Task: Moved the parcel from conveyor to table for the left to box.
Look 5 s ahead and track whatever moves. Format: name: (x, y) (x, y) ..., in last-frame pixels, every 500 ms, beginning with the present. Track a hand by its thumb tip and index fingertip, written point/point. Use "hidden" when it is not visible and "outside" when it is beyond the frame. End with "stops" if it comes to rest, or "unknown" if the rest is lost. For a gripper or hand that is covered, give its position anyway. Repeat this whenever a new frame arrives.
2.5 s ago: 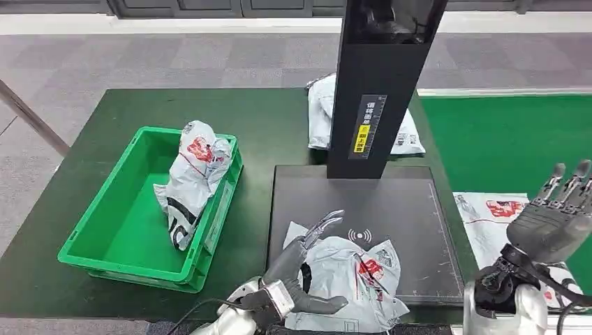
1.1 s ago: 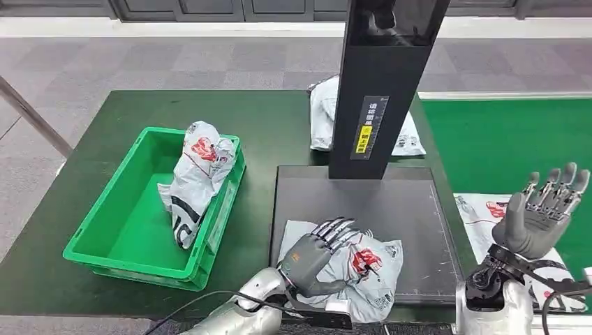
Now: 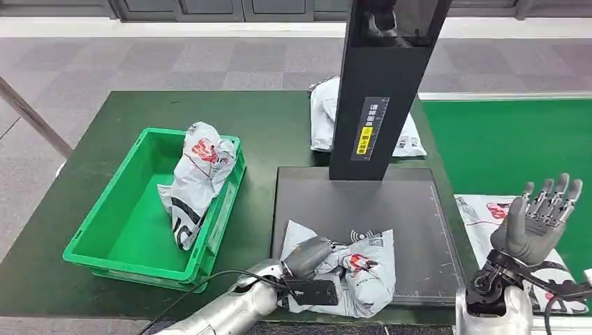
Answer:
grey plastic mailer parcel: (339, 270) (312, 234) (285, 198) (229, 155) (145, 153) (185, 171) (177, 188) (169, 204) (162, 214) stops
left robot hand: (342, 273)/(347, 250) (303, 234)/(303, 218) (264, 196)/(259, 186) (209, 162)/(196, 151) (133, 162)/(122, 153) (172, 149)/(151, 132) (175, 150)/(139, 136) (191, 155)/(137, 135) (250, 178)/(176, 123) (280, 215)/(224, 145) (305, 246)/(265, 162)
right robot hand: (518, 198)/(529, 183) (517, 198)/(526, 185) (516, 197)/(524, 186) (507, 203)/(513, 192) (504, 210)/(510, 204) (507, 209)/(525, 207) (506, 213)/(526, 209) (507, 217)/(539, 212) (515, 222)/(588, 226) (532, 247)/(590, 243) (545, 266)/(586, 252)

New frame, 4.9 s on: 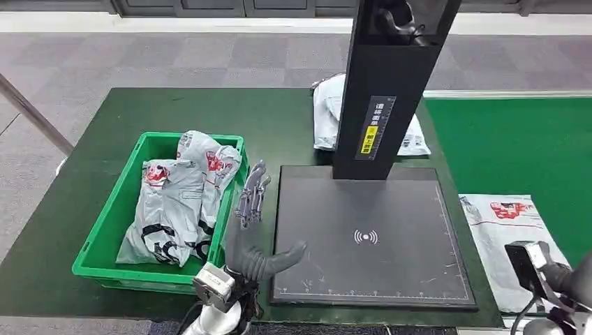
white SF mailer parcel with red logo: (517, 252) (517, 252) (511, 244) (506, 243) (509, 246) (503, 250) (498, 251) (523, 235) (533, 212) (495, 199) (442, 197)
left robot hand: (304, 244)/(263, 162) (309, 254)/(274, 164) (328, 248)/(297, 157) (337, 248)/(308, 158) (340, 247)/(312, 158) (340, 247)/(312, 157) (341, 248)/(313, 157) (342, 249)/(314, 159) (339, 248)/(309, 158) (331, 242)/(296, 153) (317, 234)/(277, 150)
right robot hand: (546, 267)/(591, 256) (541, 265)/(563, 233) (483, 250)/(501, 227) (476, 247)/(493, 228) (479, 251)/(492, 235) (483, 259)/(497, 243) (483, 266)/(502, 254) (515, 259)/(533, 257) (532, 246)/(549, 249) (498, 233)/(518, 233) (453, 229)/(471, 224)

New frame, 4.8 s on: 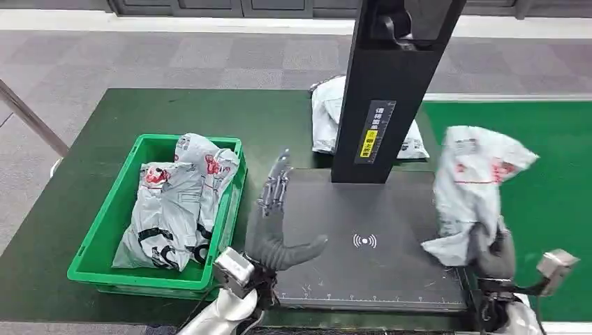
white SF mailer parcel with red logo: (473, 192) (397, 205) (321, 219) (315, 225) (356, 225) (377, 227) (372, 230) stops
left robot hand: (326, 239)/(288, 150) (305, 228)/(261, 150) (284, 216)/(235, 151) (263, 207)/(204, 149) (242, 200)/(170, 147) (255, 208)/(185, 152) (302, 228)/(253, 160) (330, 242)/(301, 169) (362, 269)/(358, 193) (364, 283)/(369, 212) (365, 288)/(373, 222)
right robot hand: (478, 225)/(500, 224) (415, 236)/(427, 223) (352, 246)/(355, 222) (340, 252)/(343, 221) (363, 253)/(372, 218) (373, 259)/(383, 210) (381, 255)/(385, 182) (441, 228)/(457, 158) (539, 200)/(590, 167) (465, 199)/(523, 175) (421, 199)/(481, 172)

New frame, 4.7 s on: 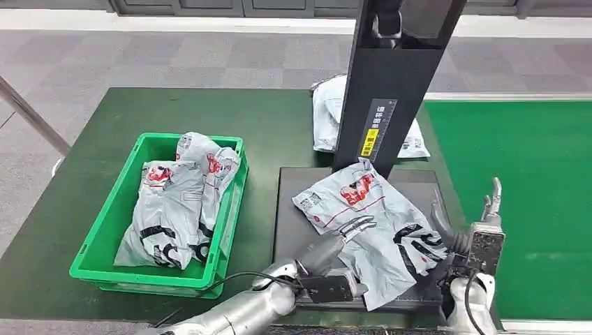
white SF mailer parcel with red logo: (372, 230) (370, 230) (367, 230) (357, 226) (356, 229) (357, 234) (358, 240) (332, 217) (304, 197) (221, 180) (173, 167)
left robot hand: (364, 289)/(374, 219) (365, 287)/(373, 224) (366, 286)/(373, 230) (351, 254)/(349, 210) (344, 247)/(342, 212) (339, 246)/(340, 220) (334, 245)/(337, 227) (296, 225)/(296, 207) (262, 205)/(258, 188) (189, 198)/(178, 180) (150, 192)/(132, 174)
right robot hand: (436, 199)/(496, 179) (412, 199)/(470, 168) (388, 198)/(445, 158) (390, 181)/(452, 137) (385, 177)/(444, 133) (378, 177)/(433, 133) (371, 176)/(421, 132) (416, 194)/(480, 161) (465, 206)/(549, 182) (491, 220)/(584, 202) (481, 228)/(569, 210)

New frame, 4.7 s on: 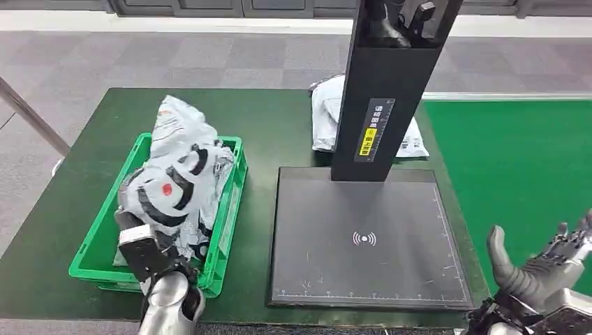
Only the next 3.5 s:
grey plastic mailer parcel: (160, 217) (169, 216) (175, 215) (172, 215) (167, 219) (160, 224) stops
white SF mailer parcel with red logo: (173, 172) (172, 164) (179, 154) (200, 150) (189, 154) (176, 158) stops
green plastic crate: (161, 216) (170, 215) (176, 213) (173, 214) (168, 219) (161, 224) stops
left robot hand: (148, 197)/(131, 178) (152, 188)/(132, 172) (163, 177)/(139, 163) (185, 171)/(149, 150) (165, 170)/(117, 163) (117, 174)/(71, 182) (126, 167)/(24, 154) (118, 161)/(0, 151)
right robot hand: (497, 228)/(591, 212) (471, 228)/(554, 208) (449, 226)/(523, 203) (445, 223)/(519, 199) (442, 224)/(513, 201) (439, 231)/(508, 208) (439, 234)/(506, 213) (439, 234)/(506, 213)

